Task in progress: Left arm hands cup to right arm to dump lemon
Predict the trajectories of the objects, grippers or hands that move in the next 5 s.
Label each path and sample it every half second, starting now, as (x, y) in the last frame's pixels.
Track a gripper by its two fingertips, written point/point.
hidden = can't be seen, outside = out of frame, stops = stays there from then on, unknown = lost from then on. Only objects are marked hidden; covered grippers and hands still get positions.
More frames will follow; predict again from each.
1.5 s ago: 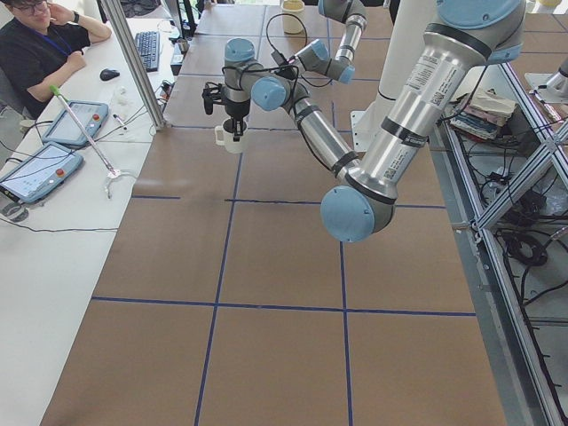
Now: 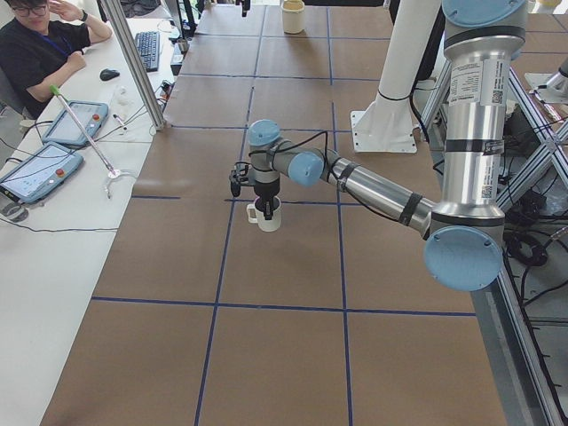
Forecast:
white mug with handle: (267, 215) (267, 223) (267, 231) (267, 235) hidden hidden hidden hidden hidden hidden hidden
robot's left gripper: (269, 217)/(269, 217) (262, 232)/(262, 231) (267, 236)/(267, 235) (267, 241)/(267, 235) (251, 260)/(256, 236) (248, 300)/(257, 270) (276, 314)/(281, 281) (270, 315)/(277, 283) (266, 312)/(274, 280) stops
robot's right gripper: (243, 18)/(237, 7) (250, 7)/outside (256, 7)/outside (260, 9)/outside (262, 8)/outside (268, 6)/outside (275, 7)/outside (281, 6)/outside (288, 5)/outside (292, 5)/outside (295, 4)/outside

